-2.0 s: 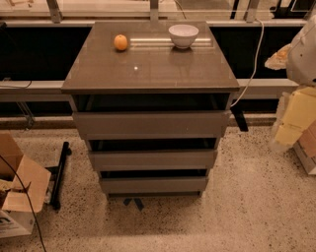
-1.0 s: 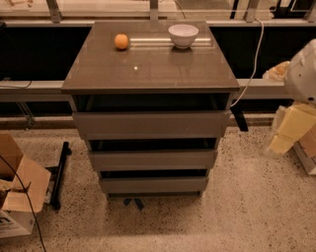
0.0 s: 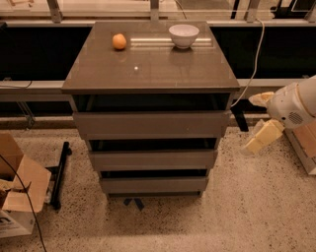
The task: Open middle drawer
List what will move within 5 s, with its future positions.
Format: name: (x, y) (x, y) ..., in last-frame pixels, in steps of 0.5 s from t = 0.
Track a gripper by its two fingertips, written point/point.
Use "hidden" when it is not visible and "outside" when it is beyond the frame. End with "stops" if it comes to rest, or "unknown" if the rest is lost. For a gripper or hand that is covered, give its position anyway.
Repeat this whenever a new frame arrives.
robot gripper with yellow fingers: (244, 152)/(250, 99) (235, 156)/(241, 105) (205, 167)/(216, 119) (190, 173)/(202, 130) (185, 175)/(199, 140) (183, 180)/(198, 145) (182, 184)/(198, 152) (183, 183)/(200, 152) (184, 178)/(201, 148) (182, 175)/(200, 146) (181, 174)/(200, 146)

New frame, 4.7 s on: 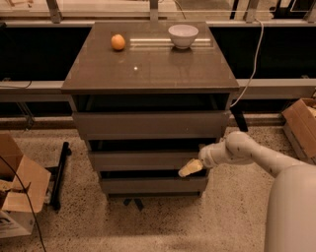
robot gripper with yellow fingers: (181, 174)/(199, 146) (181, 174)/(200, 146) (182, 170)/(199, 146) (185, 165)/(199, 146) (188, 159)/(198, 147) (184, 166)/(197, 146) (179, 172)/(196, 145) (178, 166)/(194, 142) (181, 160)/(191, 147) (183, 160)/(190, 149) (184, 160)/(190, 150)

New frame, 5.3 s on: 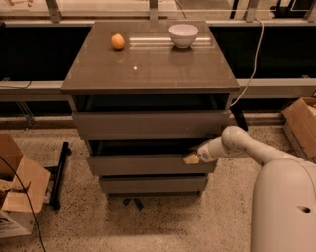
grey drawer: (153, 155) (153, 157) (153, 157) (153, 158) (153, 158) (153, 159) (153, 160) stops
robot gripper with yellow fingers: (184, 160)/(190, 150) (185, 164)/(190, 155) (182, 173)/(195, 156) (180, 181)/(201, 156) (181, 180)/(201, 156) (186, 173)/(200, 157) (190, 168)/(199, 158) (190, 168)/(198, 159) (190, 168)/(197, 159) (189, 168)/(196, 160) (189, 169)/(194, 162)

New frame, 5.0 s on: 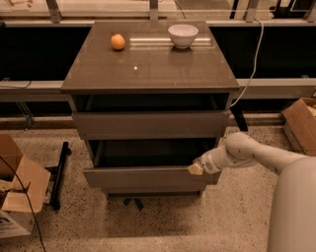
grey drawer: (153, 161) (153, 163) (153, 165) (153, 168) (153, 170) (153, 172) (153, 172) (153, 173) (153, 174) stops
robot gripper with yellow fingers: (189, 169)/(194, 162) (189, 178)/(199, 168) (189, 187)/(204, 173) (190, 192)/(206, 178) (192, 190)/(202, 180) (192, 191)/(200, 181) (188, 197)/(202, 180) (189, 199)/(205, 182) (192, 199)/(205, 185) (196, 199)/(204, 187) (197, 198)/(203, 188)

